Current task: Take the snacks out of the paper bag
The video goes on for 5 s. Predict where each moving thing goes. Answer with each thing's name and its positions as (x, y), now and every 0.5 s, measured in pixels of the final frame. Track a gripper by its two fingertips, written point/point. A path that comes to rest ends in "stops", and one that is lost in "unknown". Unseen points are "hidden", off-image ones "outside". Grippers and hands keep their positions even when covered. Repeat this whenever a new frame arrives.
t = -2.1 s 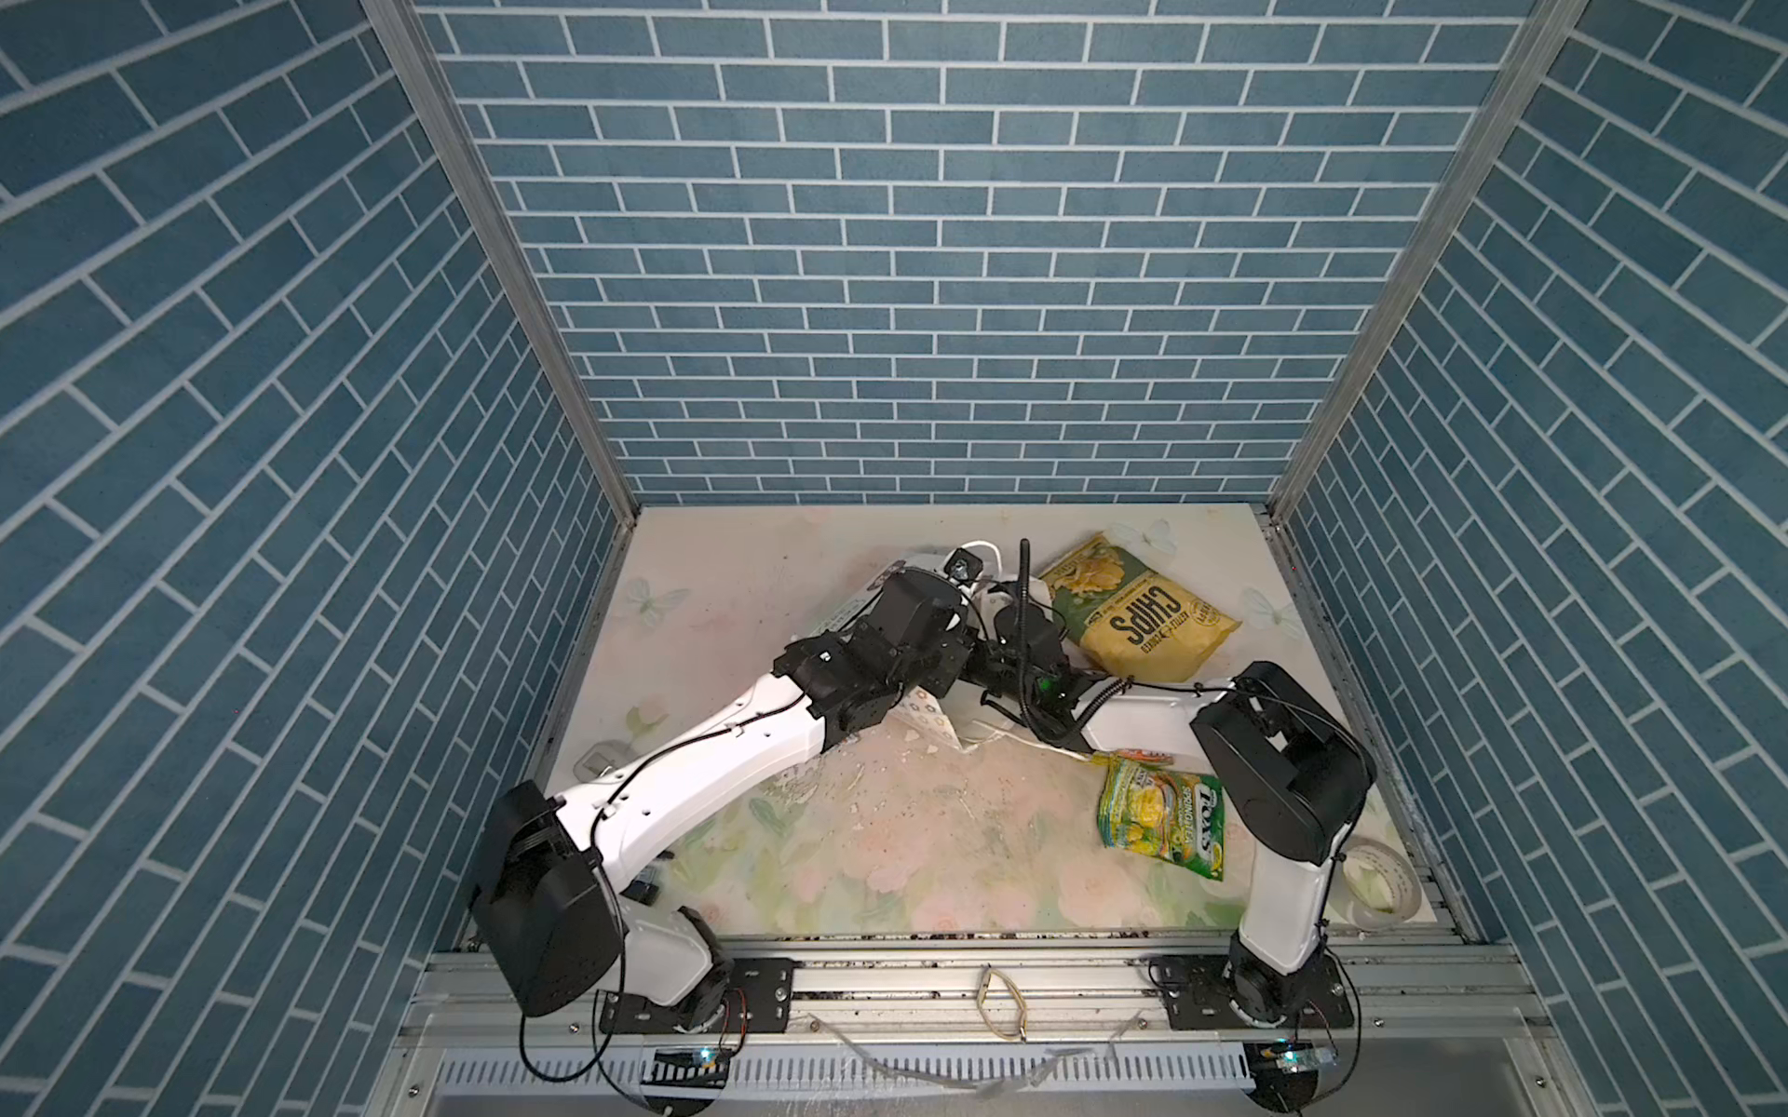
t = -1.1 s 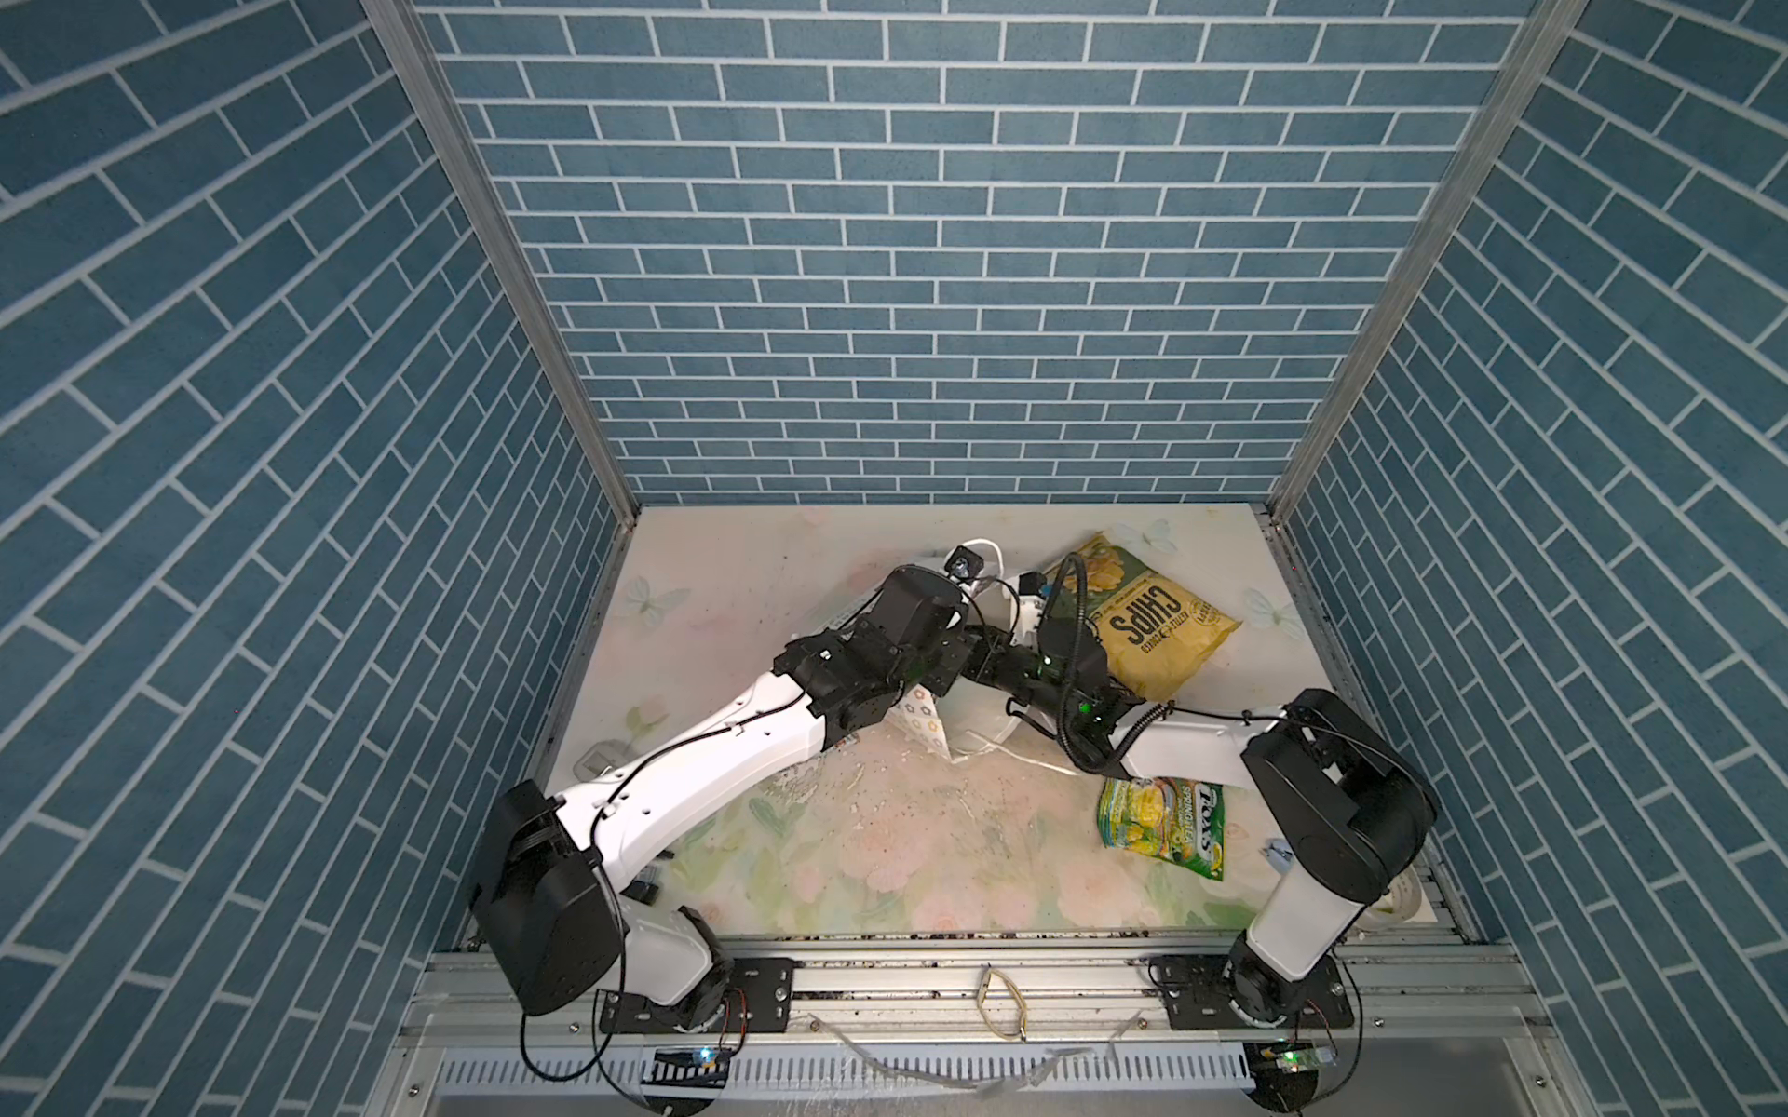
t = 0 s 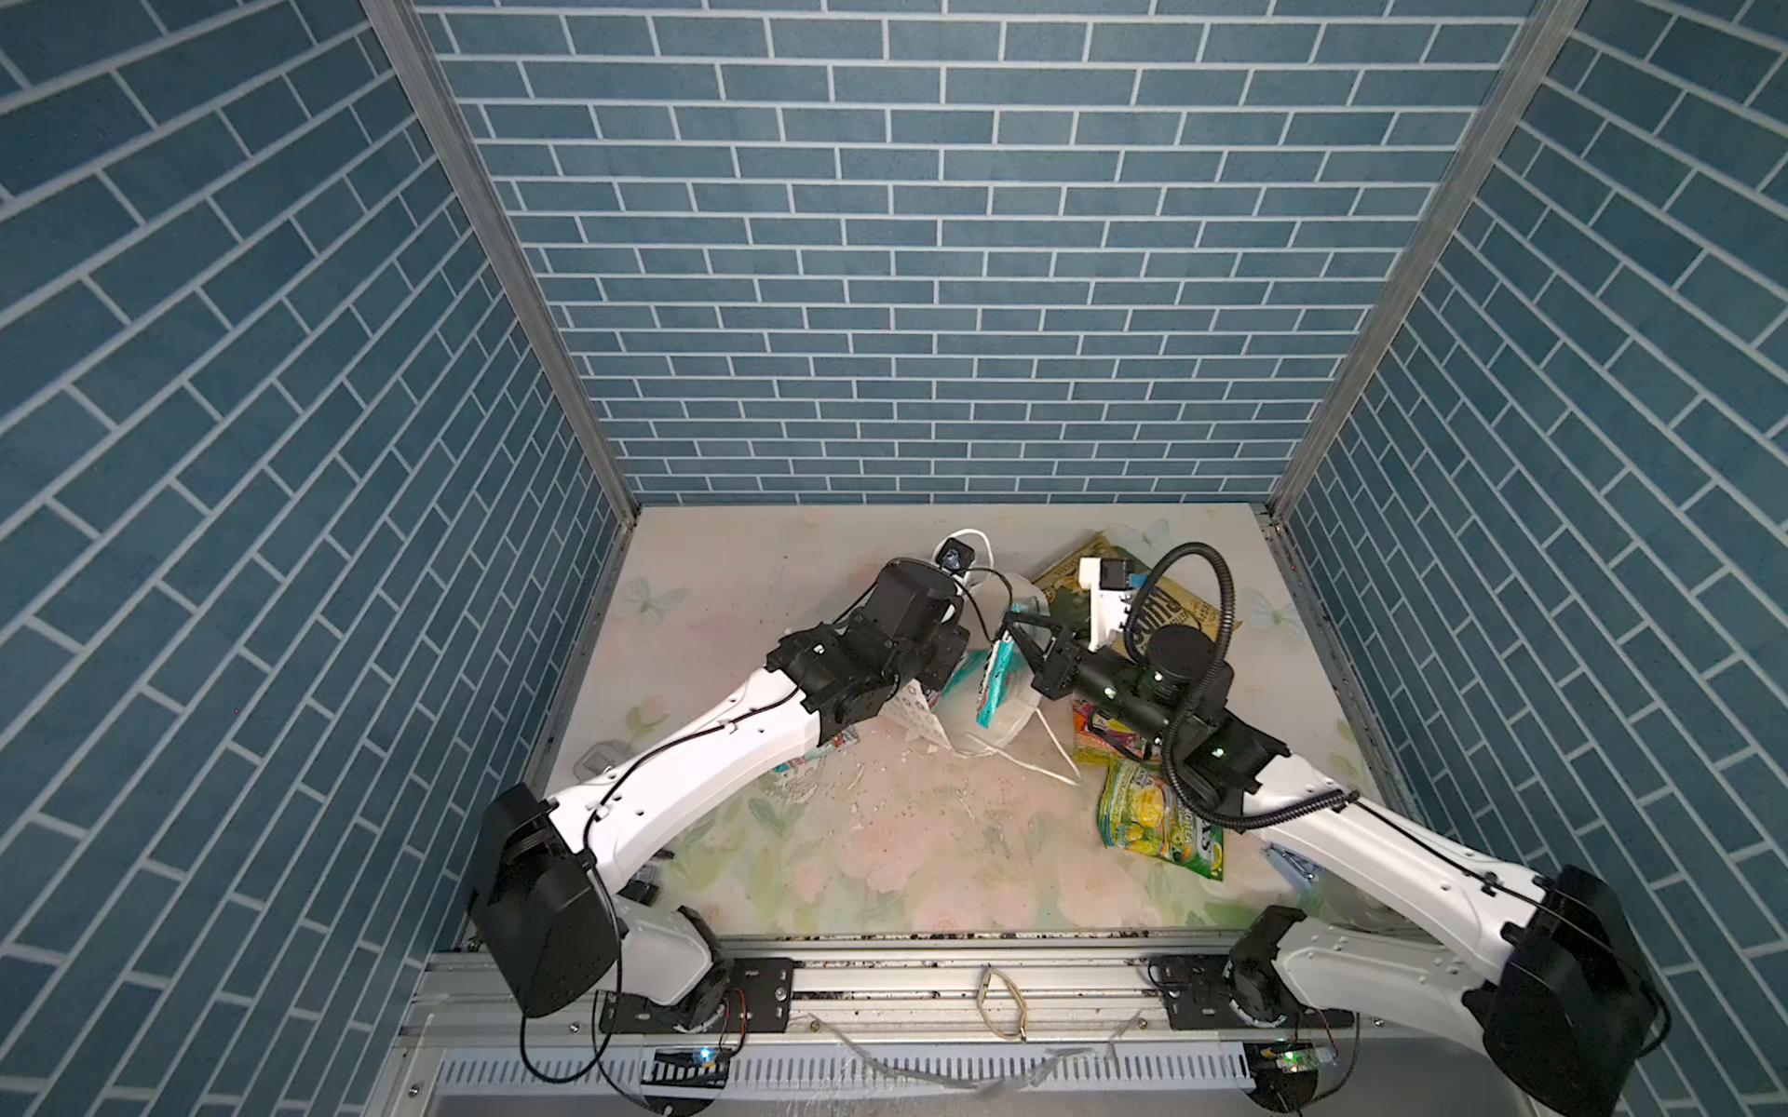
teal Fox's candy packet: (992, 681) (1023, 736) (1055, 791) (1054, 823) (1049, 819) (1037, 871) (1009, 885) (972, 865) (957, 853) (987, 856) (1012, 835)
robot's right gripper: (1007, 617)/(1007, 617) (1074, 627)/(1074, 627) (1069, 740)/(1069, 740) (1041, 827)/(1041, 827) (1047, 799)/(1047, 799) (1046, 832)/(1046, 832) (1004, 842)/(1004, 842) (955, 840)/(955, 840) (945, 814)/(945, 814) (1013, 809)/(1013, 809) (1063, 798)/(1063, 798)

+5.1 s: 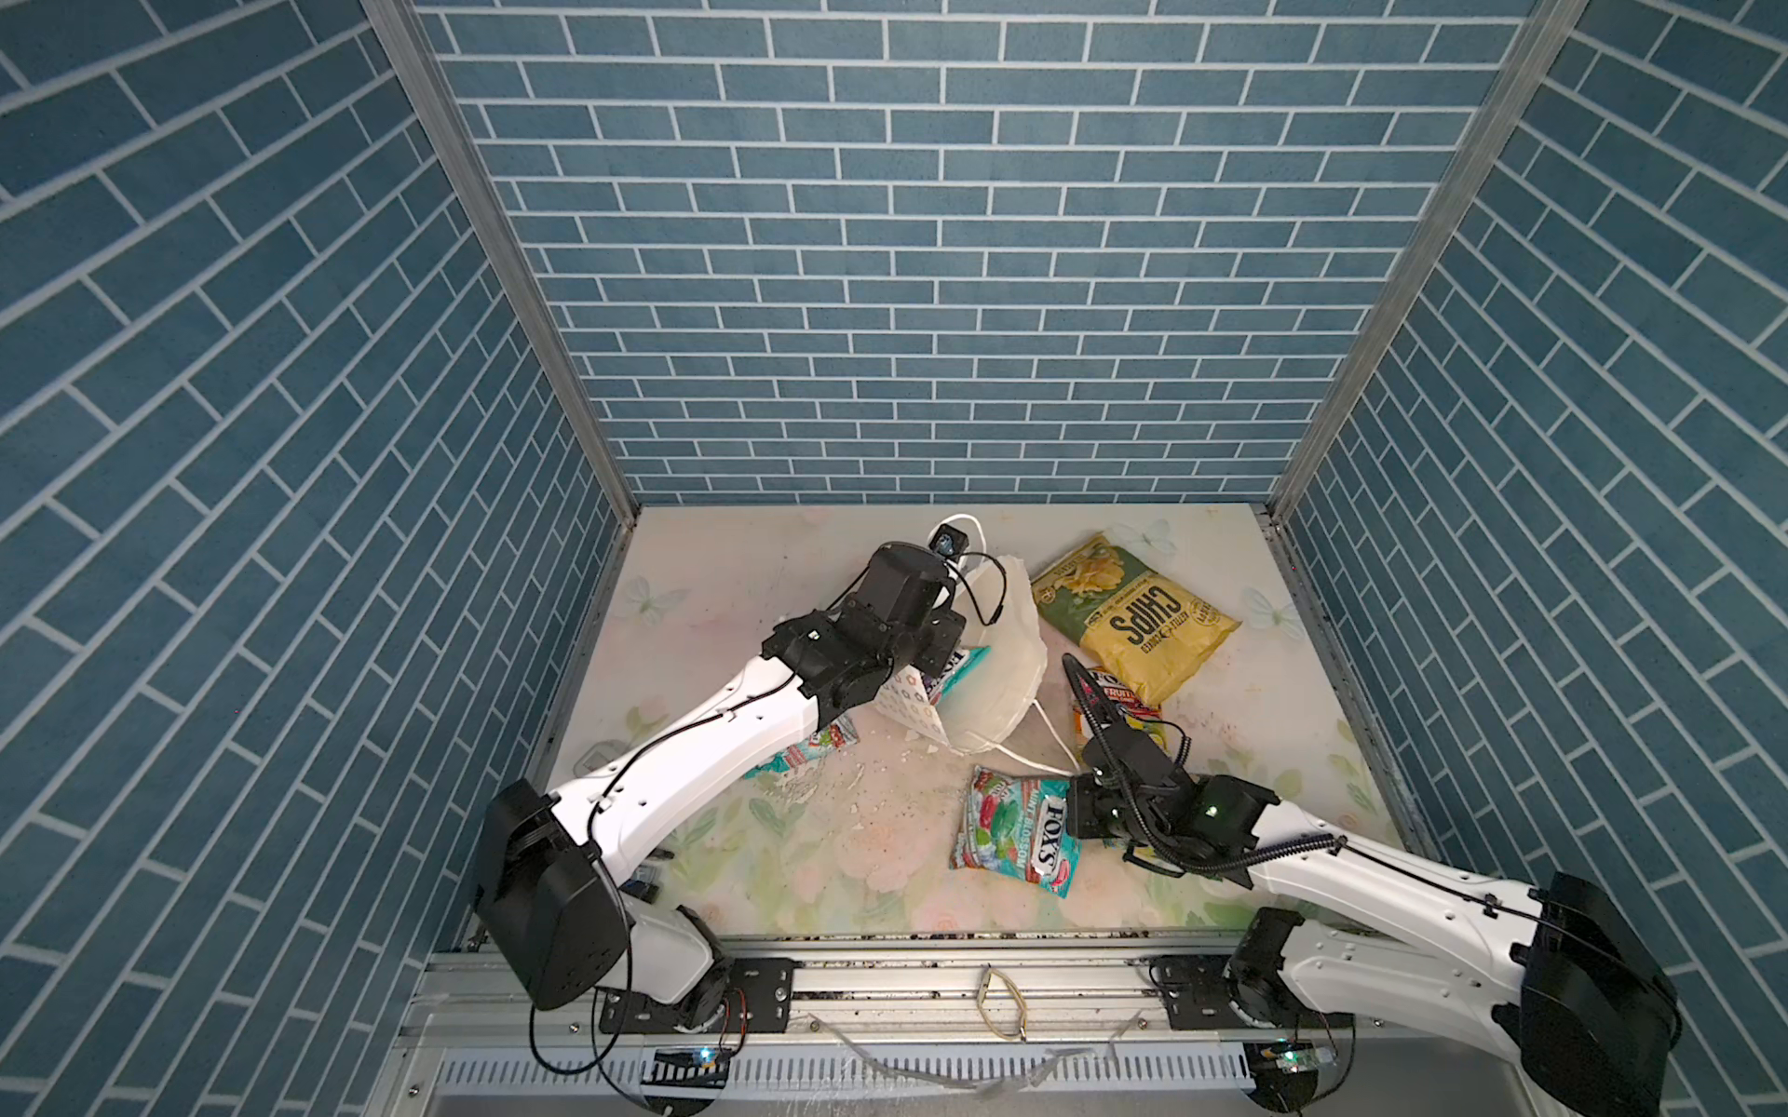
robot's right gripper: (1069, 798)/(1069, 798) (1053, 777)/(1054, 777) (1113, 749)/(1136, 753) (1036, 700)/(1056, 699) (958, 658)/(972, 658) (960, 650)/(974, 652) (945, 641)/(962, 645) (940, 643)/(959, 647) (929, 638)/(936, 640) (943, 644)/(943, 644) (958, 627)/(958, 627)

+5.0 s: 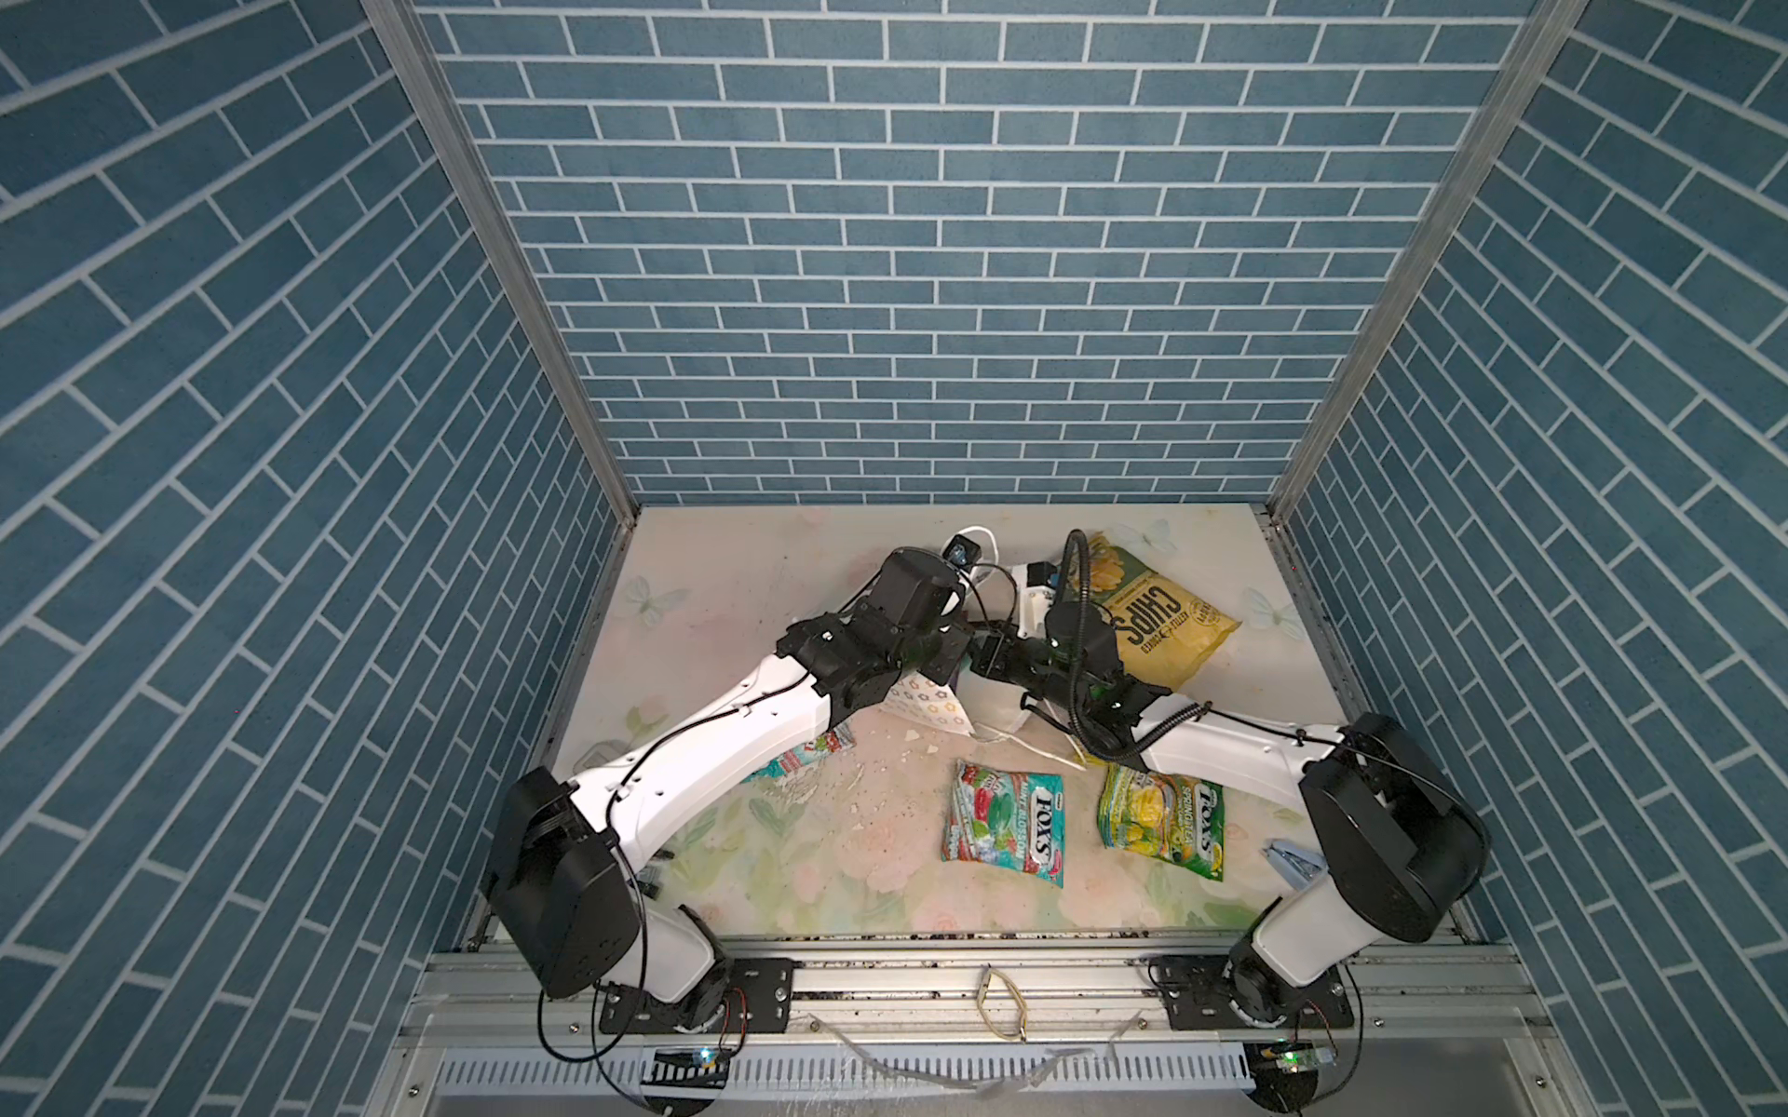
purple Fox's candy packet: hidden (969, 665) (1015, 672) (1071, 673) (1107, 672) (1091, 659) (1058, 682) (1018, 707) (985, 715) stops
robot's right gripper: (958, 627)/(958, 627) (982, 620)/(982, 620) (1016, 637)/(1016, 637) (1101, 623)/(1101, 623) (1128, 629)/(1128, 629) (1083, 612)/(1083, 612) (1059, 652)/(1059, 652) (1050, 671)/(1050, 671) (1016, 686)/(1016, 686) (1042, 670)/(1054, 675) (1068, 643)/(1080, 646)

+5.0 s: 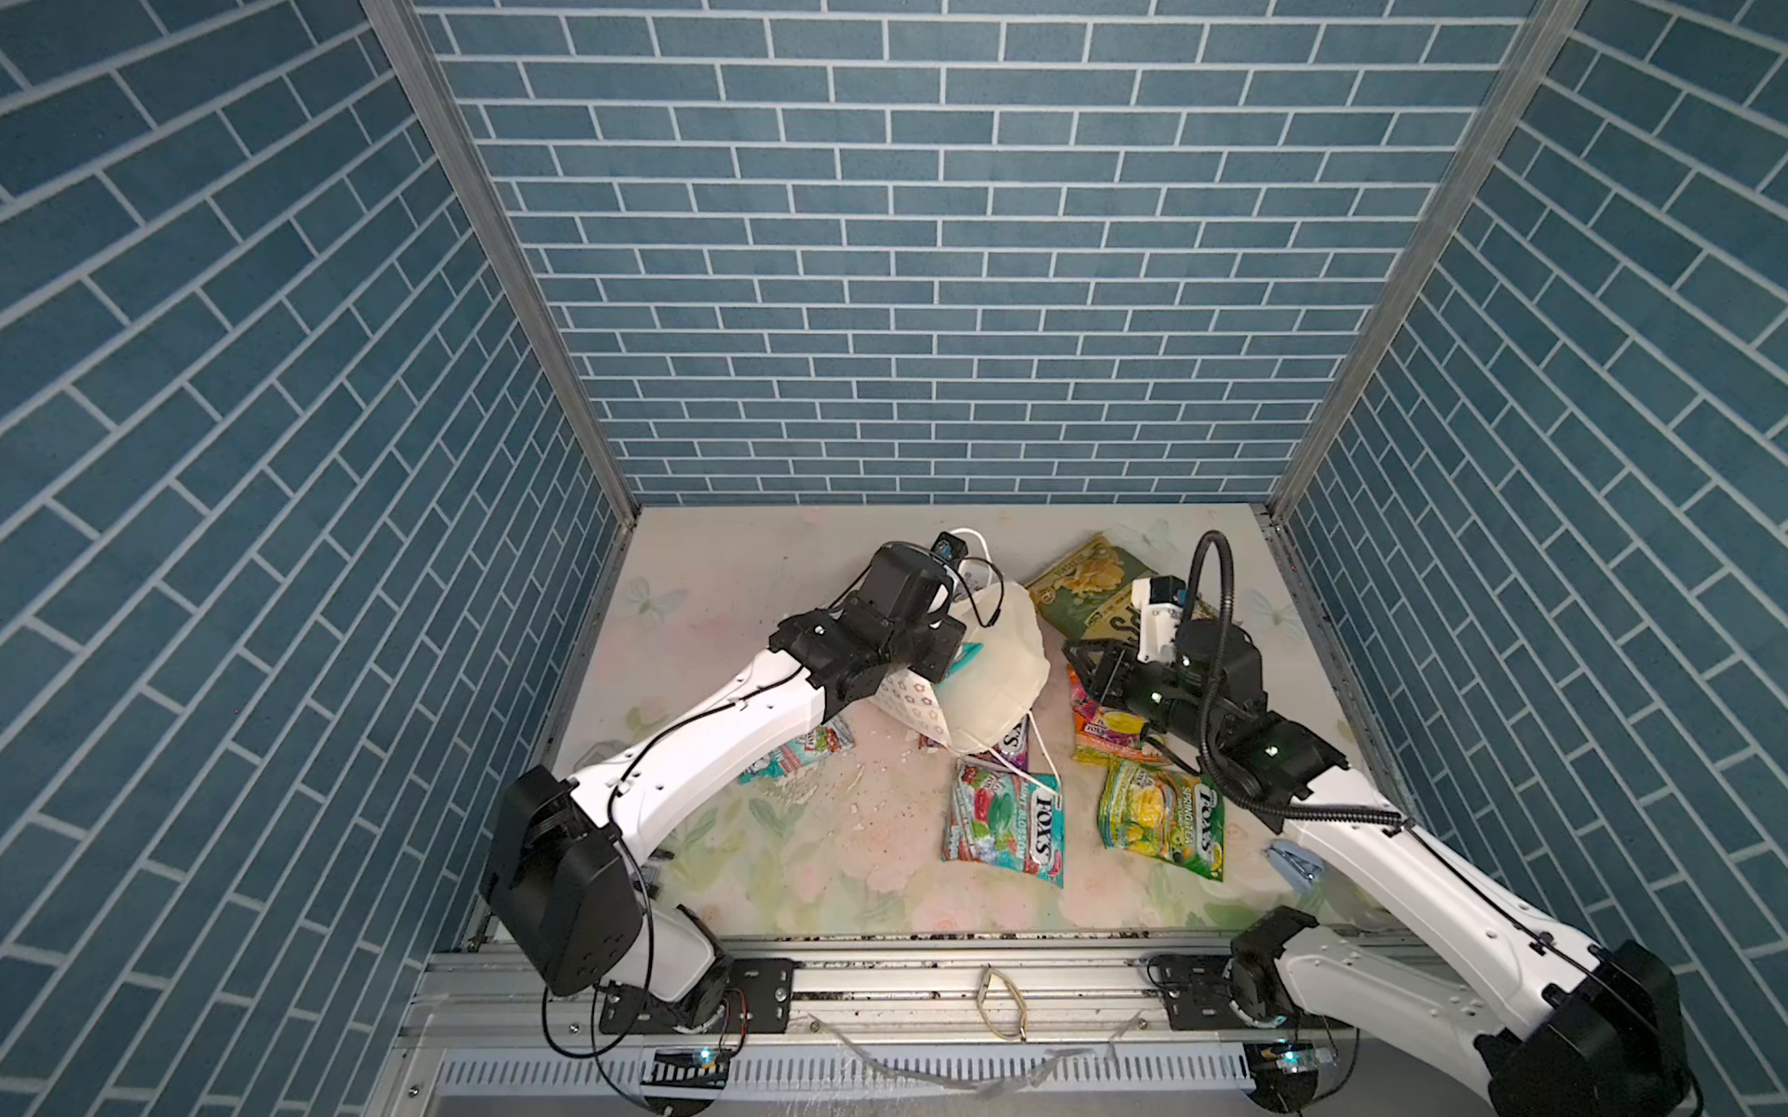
teal Fox's candy packet: (939, 656) (944, 651) (944, 651) (944, 651) hidden hidden hidden hidden hidden (992, 648) (1024, 650)
robot's right gripper: (1064, 646)/(1075, 649) (974, 677)/(983, 680) (953, 667)/(963, 671) (950, 673)/(962, 678) (942, 668)/(956, 674) (941, 667)/(956, 673) (948, 669)/(949, 669) (961, 658)/(961, 658) (969, 651)/(969, 651) (991, 646)/(991, 646) (1015, 646)/(1015, 646)

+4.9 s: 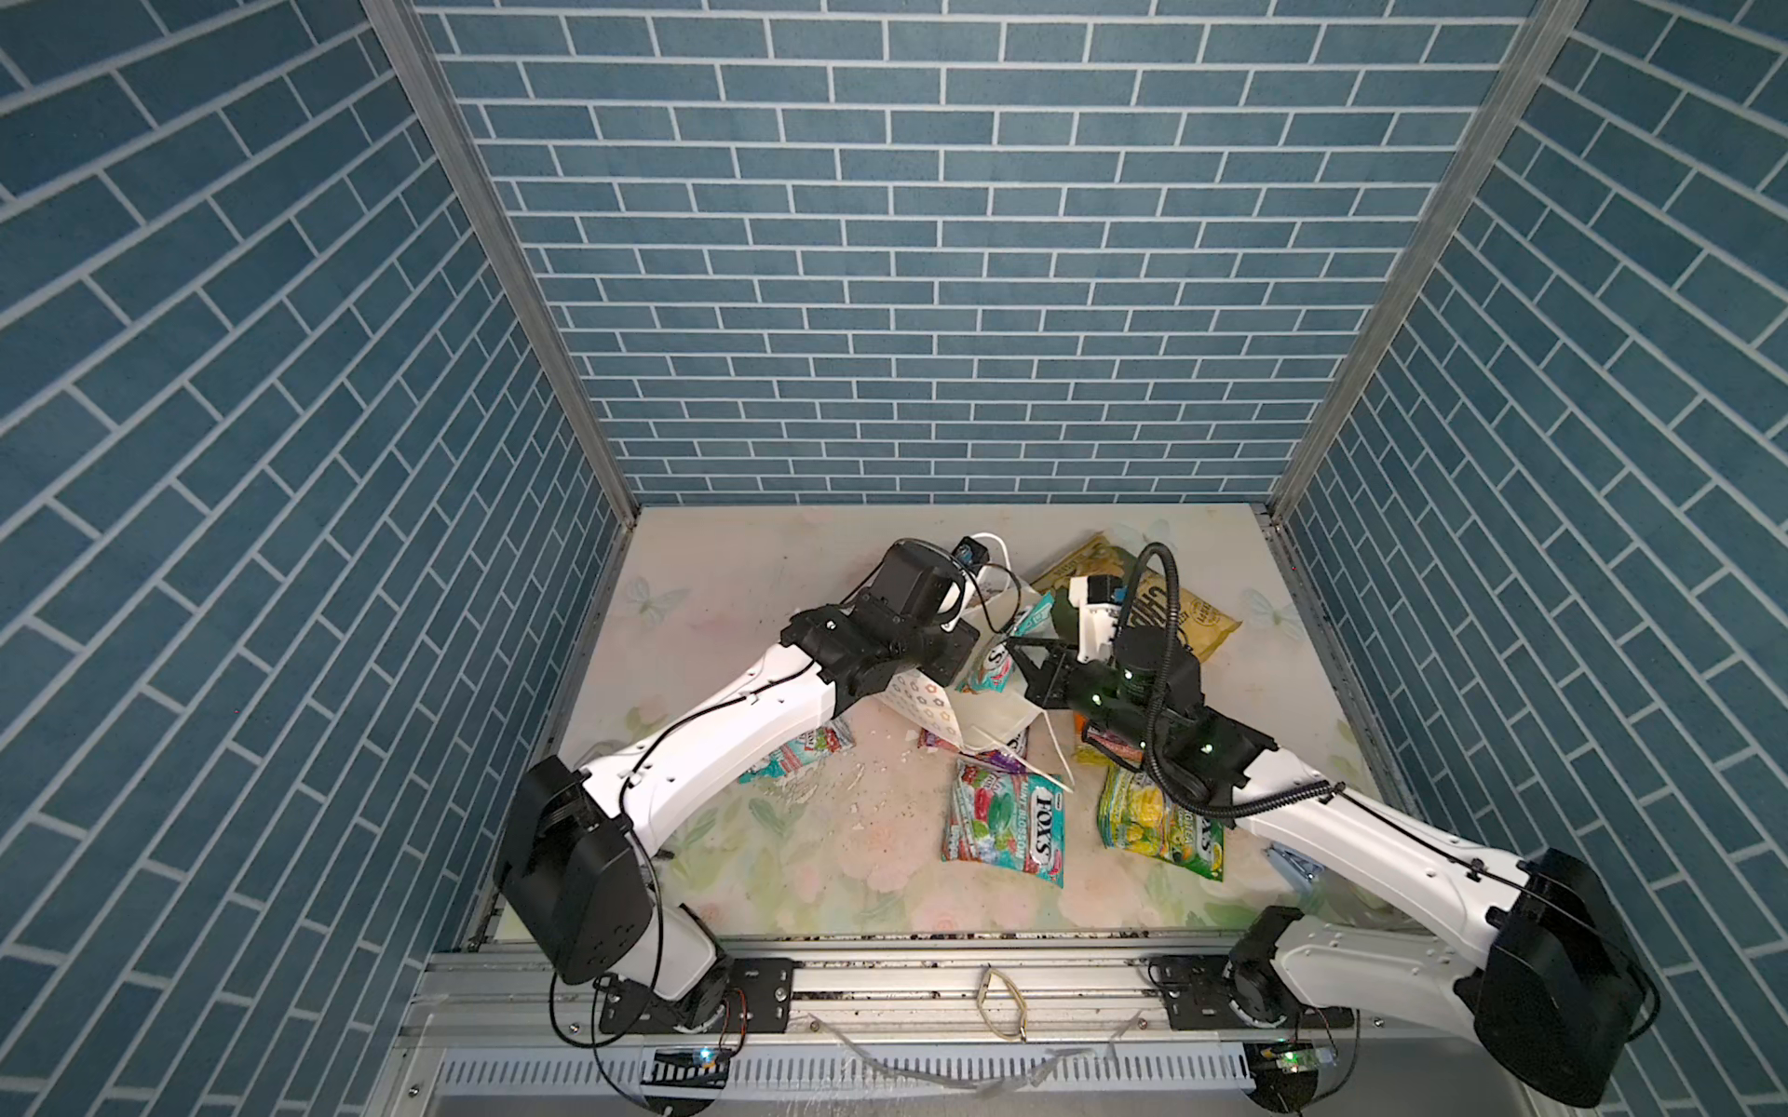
white paper bag: (950, 659) (937, 669) (942, 684) (932, 684) (907, 666) (874, 635) (884, 617) (907, 614) (905, 620) (905, 631) (888, 623)
teal Fox's candy packet: (1014, 648) (1051, 655) (1115, 676) (1147, 662) (1130, 645) (1081, 625) (1032, 626) (1010, 644) (1028, 670) (1042, 684) (1045, 681)
robot's left gripper: (958, 627)/(959, 628) (937, 635)/(939, 636) (932, 653)/(933, 654) (915, 651)/(916, 652) (889, 614)/(890, 615) (821, 594)/(823, 594) (838, 589)/(840, 589) (852, 590)/(854, 590) (852, 595)/(853, 595) (850, 605)/(852, 605) (836, 607)/(840, 606)
robot's right gripper: (1010, 642)/(1010, 642) (1059, 647)/(1059, 647) (1115, 664)/(1115, 664) (1150, 651)/(1150, 651) (1123, 638)/(1123, 638) (1090, 609)/(1090, 609) (1012, 592)/(1012, 592) (1033, 650)/(1033, 650) (1071, 686)/(1071, 686) (1079, 696)/(1093, 699) (1076, 666)/(1098, 670)

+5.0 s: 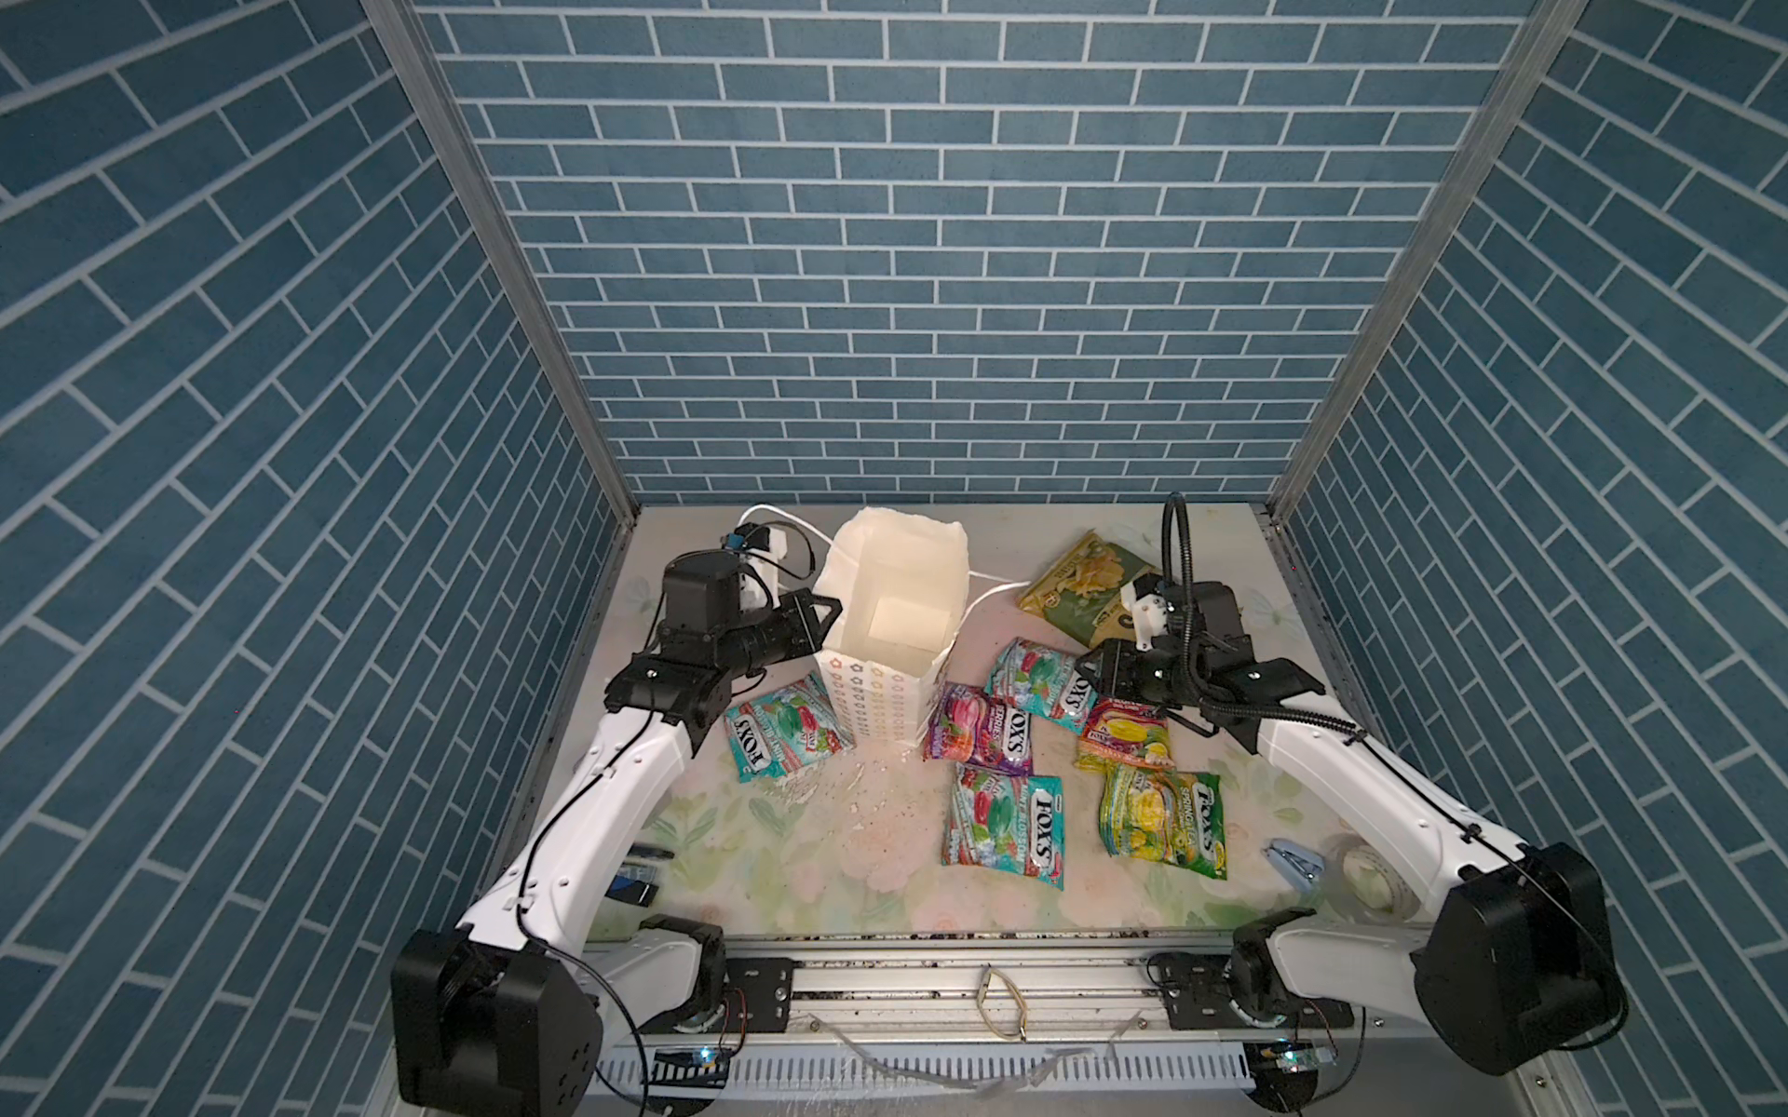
robot's left gripper: (836, 607)/(840, 606) (829, 598)/(836, 596) (823, 593)/(839, 588) (806, 583)/(834, 577) (789, 579)/(820, 575) (738, 586)/(778, 586) (736, 610)/(779, 608) (712, 614)/(757, 609) (708, 614)/(750, 608) (717, 604)/(757, 599) (702, 632)/(744, 627)
robot's right gripper: (1076, 666)/(1098, 670) (1053, 661)/(1074, 665) (1044, 658)/(1066, 661) (1043, 657)/(1064, 661) (1043, 657)/(1065, 660) (1054, 650)/(1076, 653) (1216, 609)/(1253, 622) (1288, 668)/(1323, 688) (1257, 687)/(1290, 704) (1221, 658)/(1258, 668) (1219, 660)/(1257, 670)

